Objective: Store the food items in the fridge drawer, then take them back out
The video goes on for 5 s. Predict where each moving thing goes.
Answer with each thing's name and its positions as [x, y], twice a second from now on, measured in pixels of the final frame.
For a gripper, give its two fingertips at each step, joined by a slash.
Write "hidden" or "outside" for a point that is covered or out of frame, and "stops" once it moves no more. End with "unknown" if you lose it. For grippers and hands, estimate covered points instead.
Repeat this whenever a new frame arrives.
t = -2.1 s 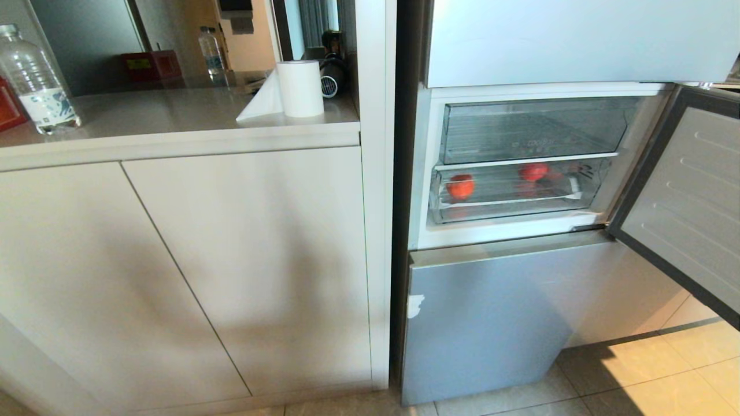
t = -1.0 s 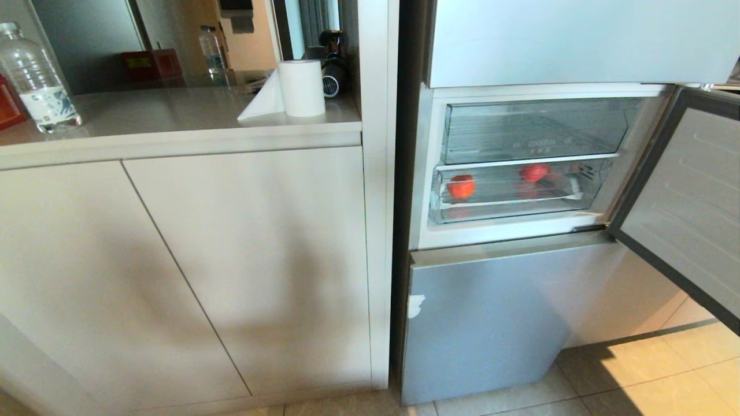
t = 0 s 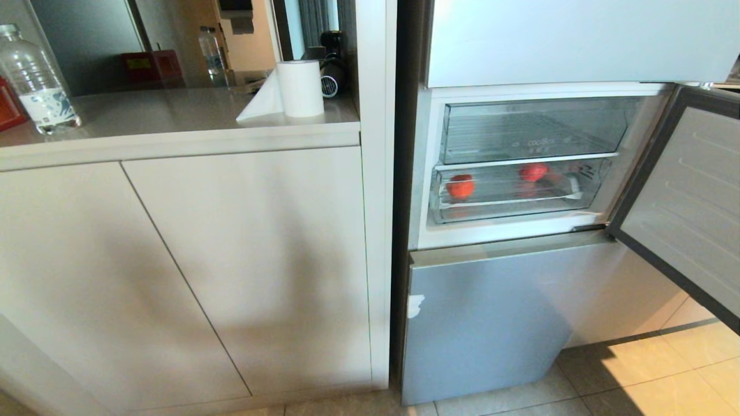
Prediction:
silver fridge door: [712, 206] [712, 206] [696, 201] [637, 191] [599, 187] [597, 187] [596, 190] [594, 193] [593, 196] [586, 204] [576, 210]
clear plastic drawer: [517, 190] [517, 190] [489, 186] [413, 181] [378, 180] stops
orange fruit: [461, 186] [461, 186] [437, 185] [367, 184] [335, 185] stops
red pomegranate: [533, 171] [533, 171] [506, 168] [432, 162] [398, 161] stops

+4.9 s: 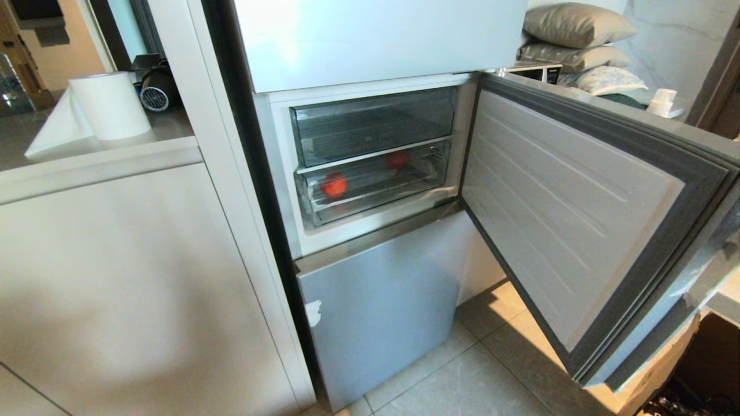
silver fridge door: [579, 209] [556, 214] [504, 203] [445, 189] [420, 184] [443, 193] [444, 193] [435, 189] [391, 169] [385, 165] [385, 165]
robot's right gripper: outside [643, 208]/[644, 209] [511, 179]/[511, 180] [410, 176]/[410, 177] [505, 208]/[505, 208] [530, 229]/[530, 230] [505, 221]/[505, 221] [409, 184]/[410, 184] [321, 176]/[322, 176] [345, 216]/[345, 217] [482, 262]/[484, 262]

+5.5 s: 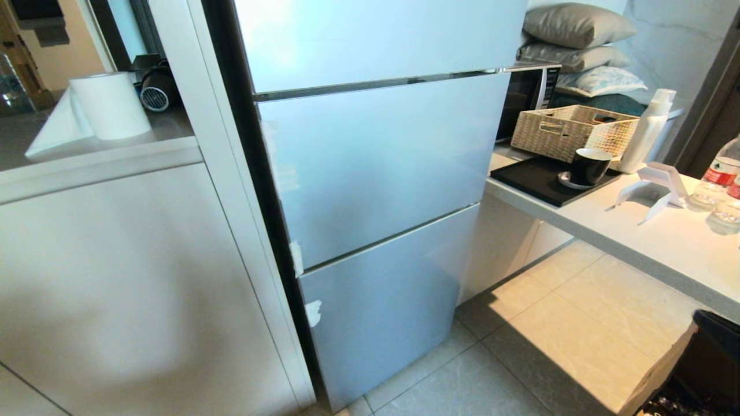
robot's left gripper: outside outside outside outside outside [137, 176]/[138, 174] [199, 162]/[200, 160] [235, 152]/[236, 150] [250, 144]/[251, 142] [269, 148]/[270, 147] [273, 147]/[274, 146]
robot's right gripper: [691, 312]/[693, 312] outside outside stops

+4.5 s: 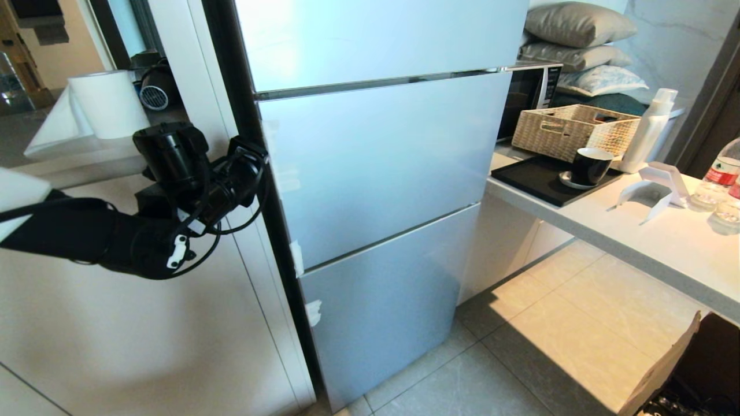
silver fridge door: [385, 165] [391, 170] [395, 173] [424, 187] [521, 208] [588, 203] [599, 185] [598, 187] [631, 193] [697, 213] [727, 231]
clear plastic drawer: hidden hidden hidden [377, 180] [377, 180] [377, 180] [377, 180] [377, 180] [408, 181] [503, 189] [582, 200]
orange fruit: hidden hidden hidden [334, 185] [334, 185] [334, 185] [334, 185] [334, 185] [363, 184] [447, 187] [515, 193]
red pomegranate: hidden hidden hidden hidden [397, 161] [397, 161] [397, 161] [397, 161] [427, 162] [520, 172] [598, 183]
robot's left gripper: [268, 148]/[268, 147] [274, 147]/[275, 145] [286, 155]/[287, 153] [300, 189]/[301, 187] [203, 203]/[204, 201] outside outside outside stops

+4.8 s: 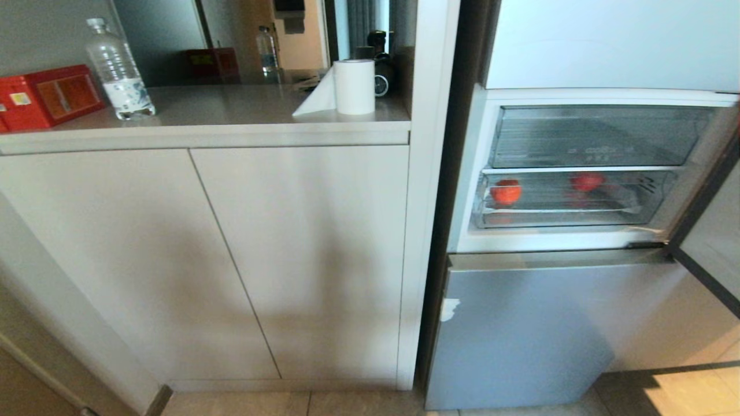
clear plastic drawer: [572, 198] [597, 203] [622, 209] [622, 209] [622, 209] [622, 209] [622, 209] [624, 211] [625, 212] [638, 225] [646, 233]
orange fruit: [506, 192] [528, 195] [549, 199] [549, 199] [549, 199] [549, 199] [549, 199] [551, 201] [552, 203] [569, 219] [581, 231]
red pomegranate: [587, 181] [613, 187] [638, 192] [638, 192] [638, 192] [638, 192] [638, 192] [642, 193] [646, 194] [669, 207] [685, 219]
robot's right gripper: outside outside [705, 282]/[739, 281] [562, 230]/[603, 232] [536, 213]/[578, 216] [521, 199]/[565, 203] [515, 196]/[557, 200] [521, 193]/[524, 193] [518, 201]/[520, 202] [532, 222]/[534, 222] [535, 246]/[564, 247]

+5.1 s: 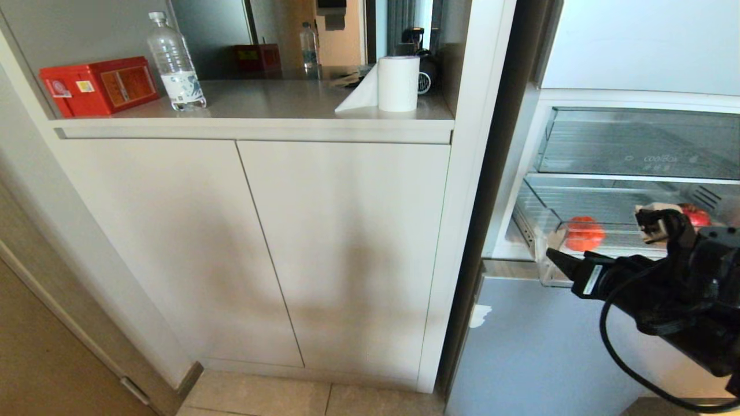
clear plastic drawer: [647, 235] [647, 235] [647, 235] [651, 238] [656, 244] [660, 248] [663, 252] stops
orange fruit: [584, 233] [584, 233] [584, 233] [588, 239] [596, 247] [601, 253] [605, 258] [610, 263] [609, 262] [608, 260] [609, 255]
red pomegranate: [688, 222] [685, 225] [684, 226] [691, 230] [701, 235] [707, 239] [710, 242] stops
robot's right gripper: [545, 248]/[581, 251] [599, 197]/[655, 206] [582, 197]/[637, 204] [592, 228]/[653, 231] [607, 225]/[672, 227] [620, 242]/[687, 245] [610, 239]/[673, 242] [577, 252]/[633, 253] [568, 261]/[621, 262] [573, 261]/[607, 262] [594, 241]/[632, 242]

